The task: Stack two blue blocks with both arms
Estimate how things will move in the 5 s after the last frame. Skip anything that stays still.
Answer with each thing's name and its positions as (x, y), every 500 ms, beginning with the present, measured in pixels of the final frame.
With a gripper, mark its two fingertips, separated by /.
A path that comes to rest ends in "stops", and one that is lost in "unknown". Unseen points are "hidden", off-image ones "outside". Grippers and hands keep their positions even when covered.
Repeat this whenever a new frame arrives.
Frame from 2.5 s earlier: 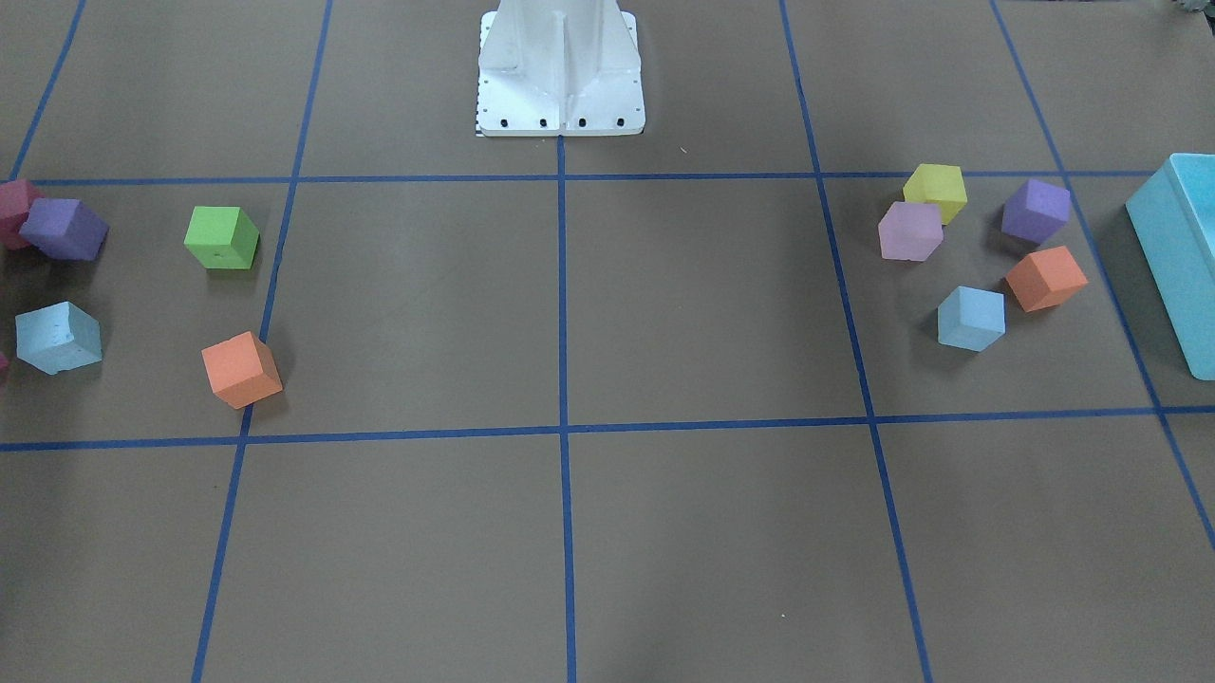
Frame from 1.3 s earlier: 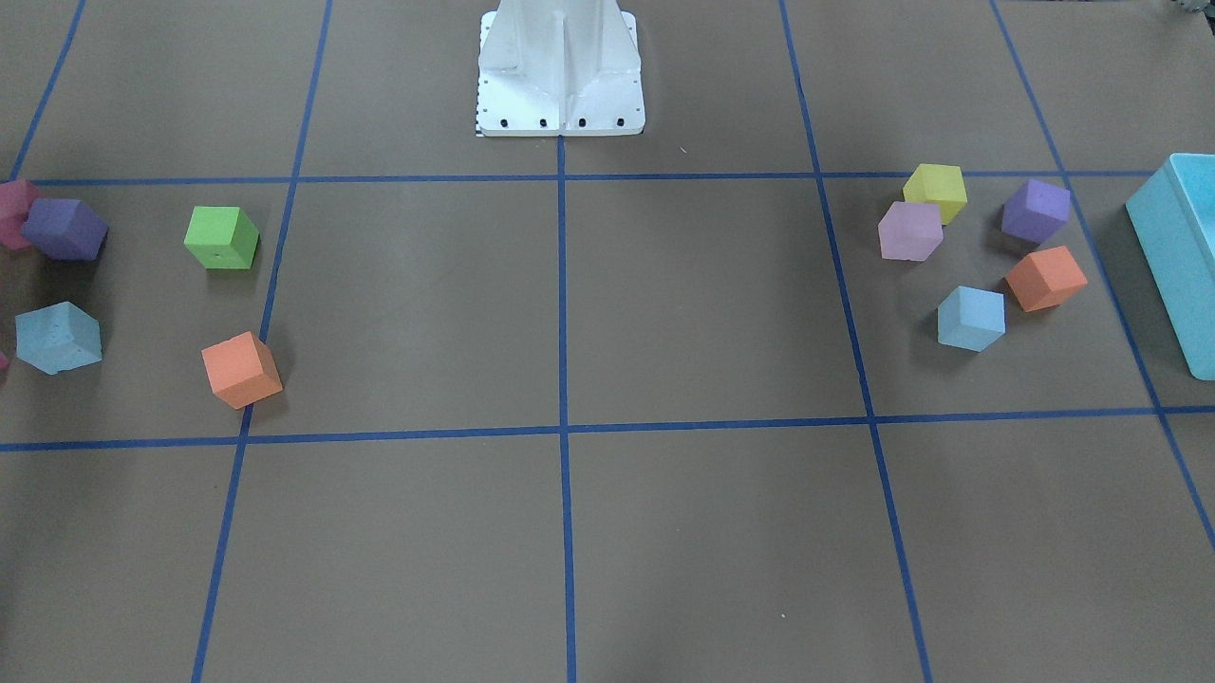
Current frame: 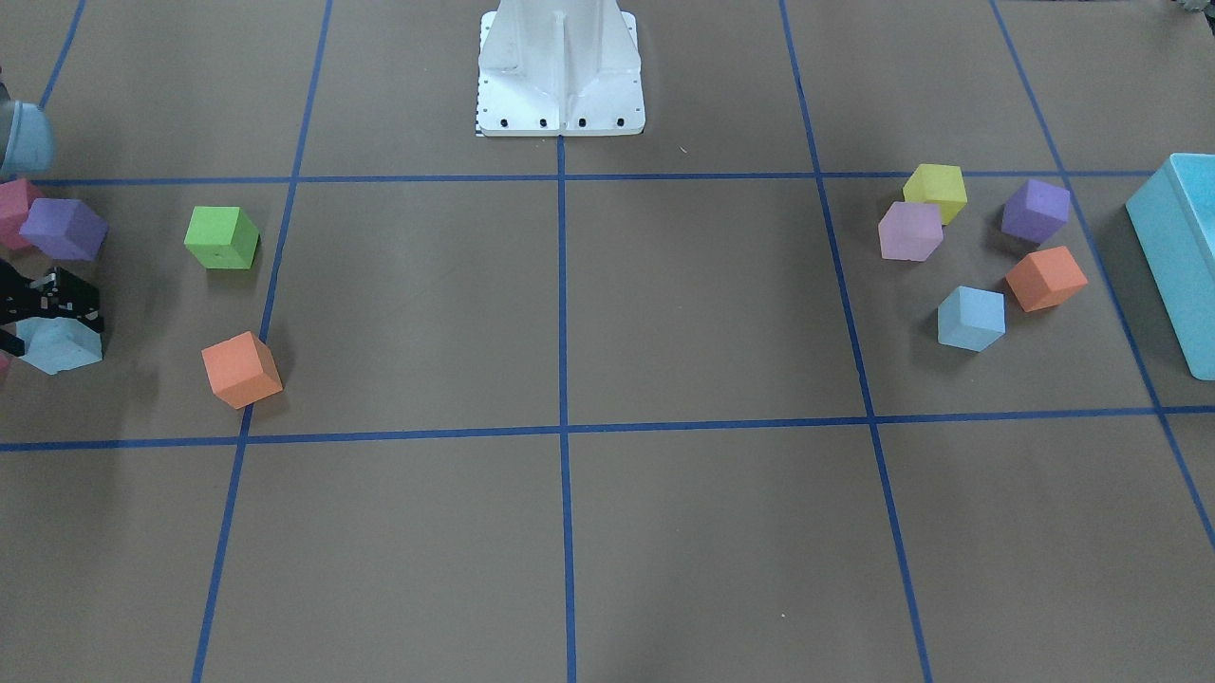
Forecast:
light blue block: (59, 338) (59, 338) (59, 338) (59, 338) (59, 338) (59, 338) (59, 338) (74, 334) (137, 320) (201, 306) (276, 293)
robot's right gripper: (98, 326)/(25, 348) (98, 321)/(24, 344) (87, 309)/(13, 333) (83, 318)/(8, 342) (84, 338)/(9, 361) (88, 338)/(14, 358) (97, 342)/(28, 361) (92, 348)/(39, 362) (98, 347)/(53, 360) (125, 338)/(75, 349) (321, 301)/(270, 305)

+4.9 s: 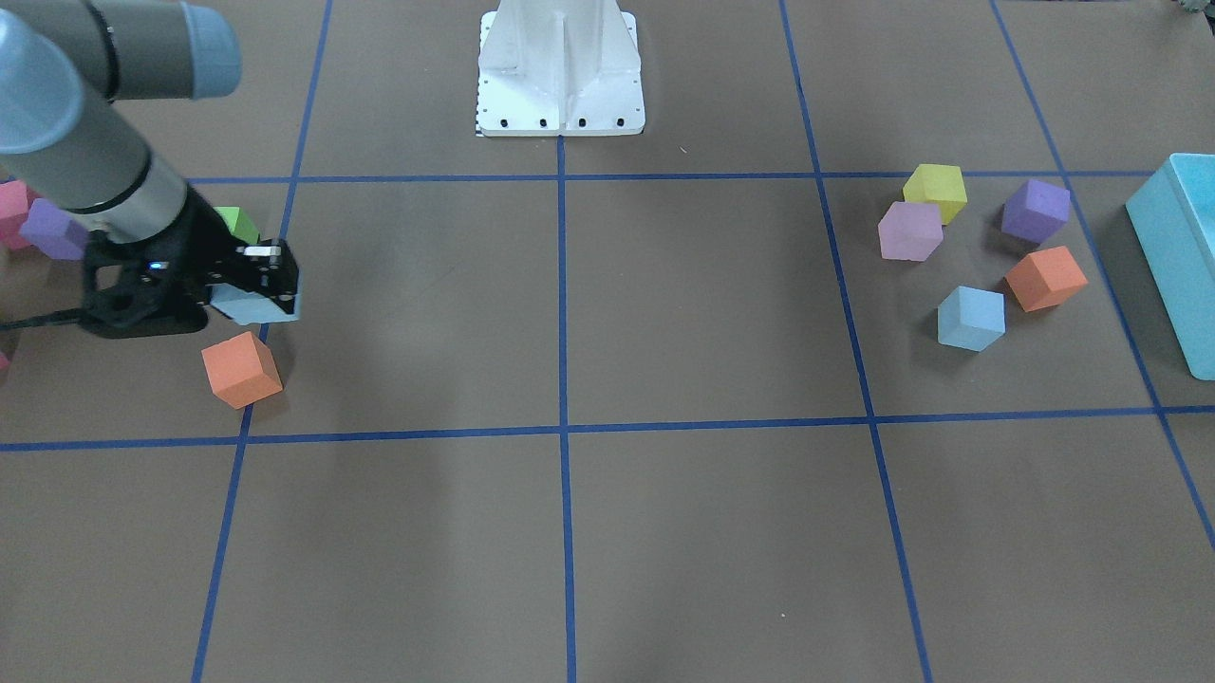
light blue block: (254, 294) (402, 285) (512, 280) (538, 282) (551, 284) stops
light blue block: (970, 319) (970, 319) (970, 319) (970, 319) (970, 319) (970, 319) (970, 319) (970, 319) (970, 319) (951, 314) (883, 298)
robot's left gripper: outside outside (1192, 275)/(1124, 269) (1075, 307)/(1008, 303) (1044, 324)/(977, 321) (1034, 327)/(968, 324) (1020, 328)/(955, 324) (1018, 340)/(955, 334) (1008, 337)/(946, 330) (992, 332)/(934, 324) (967, 329)/(930, 323)
robot's right gripper: (285, 307)/(233, 312) (458, 276)/(413, 276) (525, 294)/(484, 293) (553, 295)/(514, 294) (569, 302)/(530, 302) (582, 299)/(527, 300) (574, 307)/(508, 310) (509, 303)/(436, 309) (458, 307)/(382, 315) (437, 316)/(360, 325) (317, 354)/(233, 369)

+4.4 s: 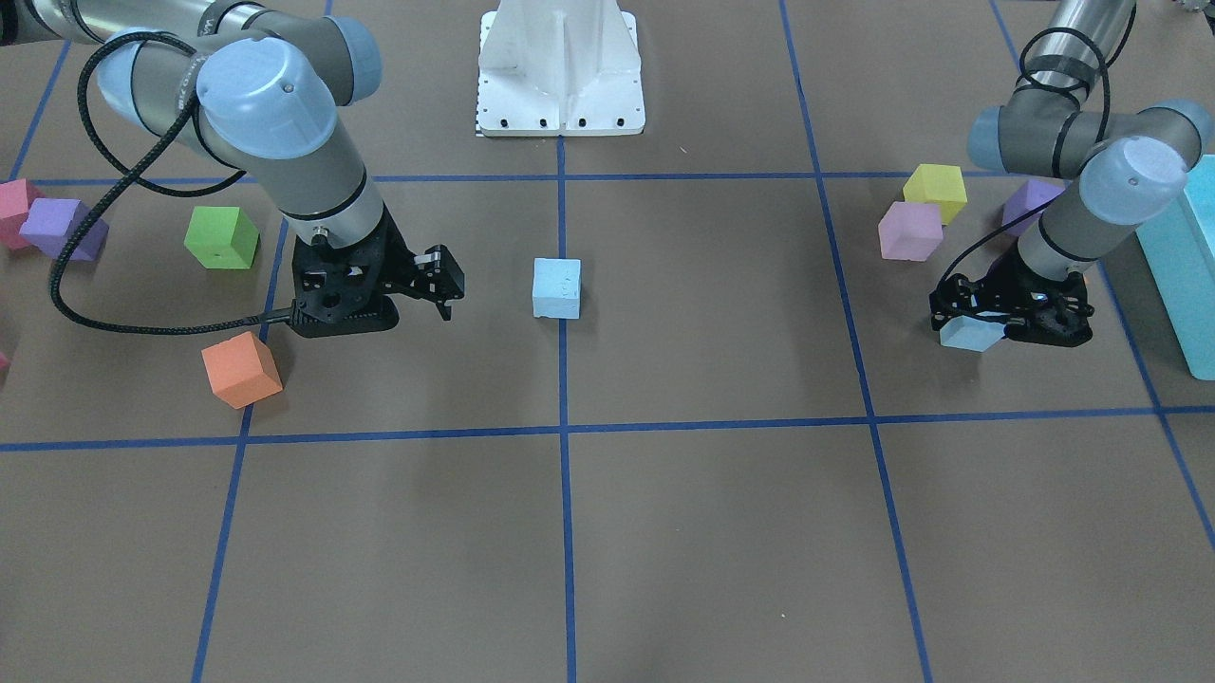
light blue block: (970, 319) (901, 302) (833, 286) (764, 269) (652, 240) (588, 239) (566, 248) (557, 260) stops
robot's left gripper: (995, 333)/(934, 325) (977, 331)/(936, 325) (932, 316)/(894, 310) (796, 274)/(753, 276) (664, 238)/(622, 242) (607, 237)/(565, 242) (585, 262)/(543, 263) (580, 274)/(538, 274) (581, 276)/(536, 276) (590, 269)/(522, 268) (658, 267)/(582, 259)
robot's right gripper: (442, 314)/(366, 323) (377, 336)/(296, 348) (106, 397)/(7, 420) outside outside outside stops

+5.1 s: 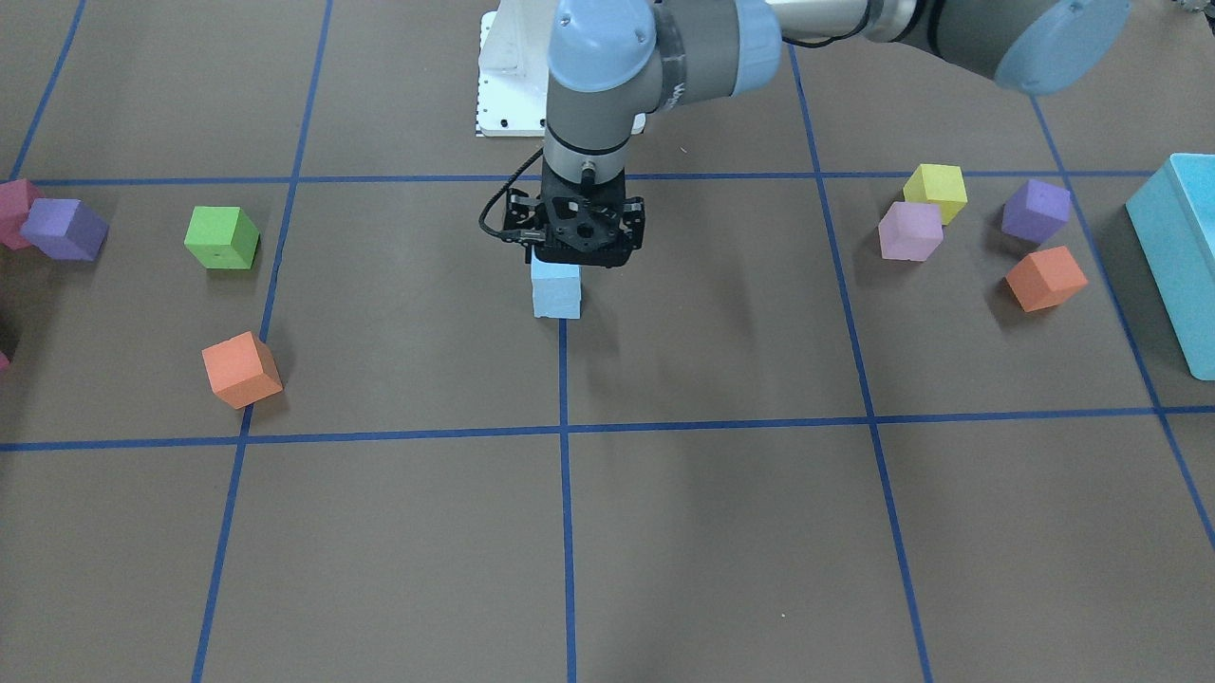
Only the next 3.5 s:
robot's left gripper: (687, 270)/(610, 260) (1015, 267)/(926, 250) outside/(1181, 207) outside outside outside stops

